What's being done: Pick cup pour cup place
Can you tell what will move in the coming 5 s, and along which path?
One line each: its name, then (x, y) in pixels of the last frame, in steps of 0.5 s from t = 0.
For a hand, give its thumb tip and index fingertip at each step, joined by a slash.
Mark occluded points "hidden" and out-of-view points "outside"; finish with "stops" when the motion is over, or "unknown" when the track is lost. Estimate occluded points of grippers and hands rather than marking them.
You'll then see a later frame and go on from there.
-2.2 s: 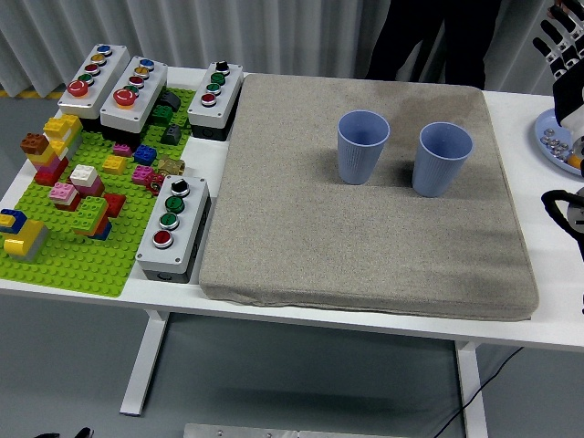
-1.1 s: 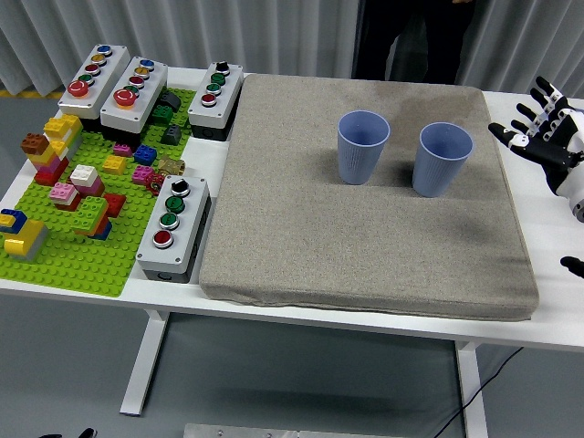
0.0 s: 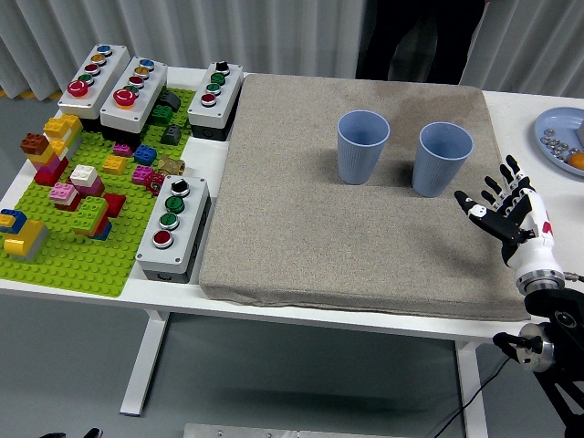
right robot hand: (455, 193)/(507, 156) (450, 193)/(500, 157) (444, 190)/(493, 156) (444, 182)/(490, 148) (440, 181)/(485, 147) (434, 180)/(478, 146) (431, 178)/(474, 144) (430, 176)/(473, 142) (429, 172)/(472, 138) (429, 169)/(470, 134) (433, 164)/(474, 131)

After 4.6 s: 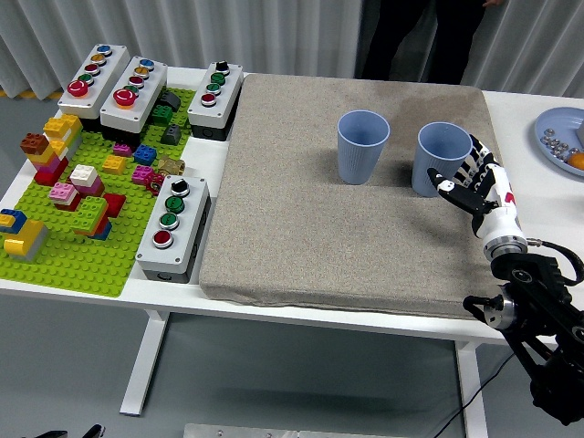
right robot hand: (429, 169)/(470, 134) (433, 163)/(474, 130) (431, 164)/(472, 131) (429, 166)/(470, 132) (429, 168)/(470, 136) (426, 172)/(470, 142) (425, 174)/(468, 145) (423, 174)/(466, 146) (419, 173)/(464, 147) (417, 169)/(461, 145) (416, 167)/(460, 143)

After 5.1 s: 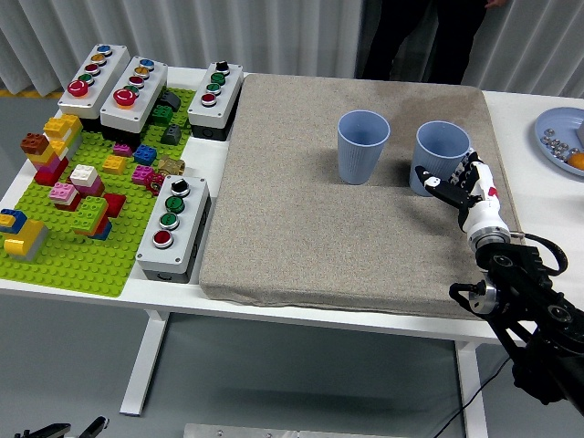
blue ribbed cup: (439, 158) (439, 158) (439, 158) (440, 150) (441, 134) (435, 121) (431, 115) (428, 109) (425, 105) (421, 105) (413, 108)
right robot hand: (416, 167)/(460, 143) (417, 165)/(459, 143) (417, 165)/(459, 143) (418, 159)/(460, 133) (419, 149)/(460, 115) (416, 141)/(454, 101) (415, 138)/(449, 94) (413, 133)/(444, 87) (410, 129)/(439, 81) (407, 131)/(433, 80) (401, 135)/(424, 81)

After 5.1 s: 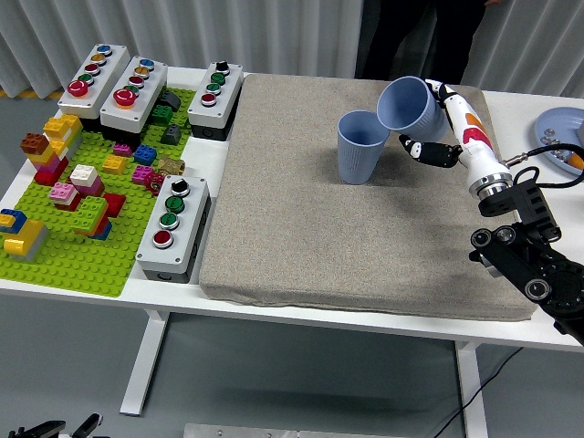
blue ribbed cup: (412, 109) (409, 108) (411, 105) (408, 103) (411, 100) (411, 100) (409, 99) stops
right robot hand: (400, 136)/(422, 81) (397, 136)/(419, 80) (399, 134)/(420, 76) (399, 133)/(416, 74) (402, 130)/(417, 71) (402, 129)/(416, 71) (401, 128)/(413, 70) (401, 127)/(411, 68) stops

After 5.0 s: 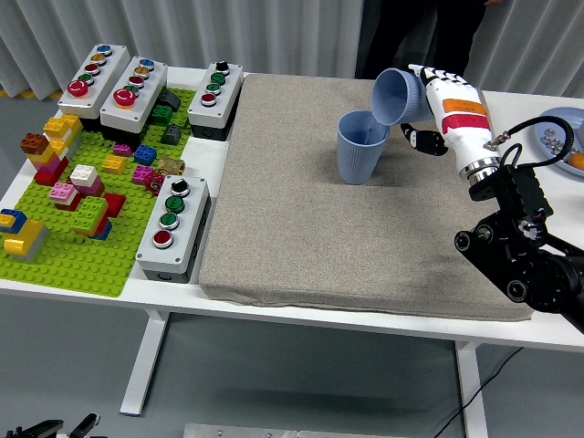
right robot hand: (401, 125)/(408, 66) (401, 122)/(405, 64) (400, 122)/(401, 64) (400, 125)/(399, 68) (401, 124)/(399, 67) (402, 123)/(398, 67) (405, 120)/(398, 64) (403, 120)/(394, 63) (403, 115)/(392, 59) (404, 114)/(396, 58) (409, 120)/(417, 62)

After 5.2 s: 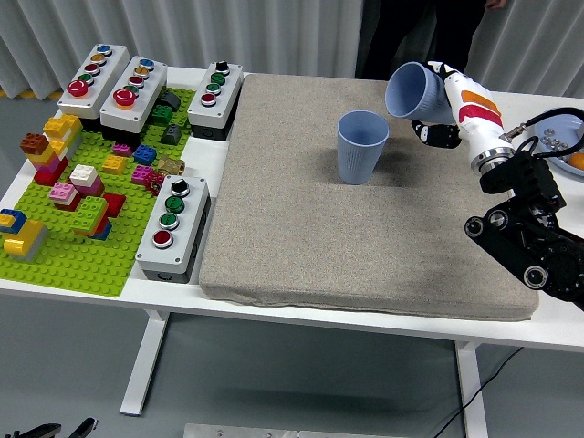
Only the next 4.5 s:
blue ribbed cup: (421, 93) (442, 103) (448, 117) (455, 124) (460, 137) (454, 154) (450, 151) (450, 155) stops
right robot hand: (412, 122)/(426, 63) (426, 118)/(460, 84) (430, 120)/(472, 103) (435, 131)/(478, 111) (439, 146)/(482, 124) (433, 164)/(476, 139) (428, 162)/(472, 135) (429, 165)/(471, 138) (426, 167)/(468, 141) (424, 172)/(468, 145)

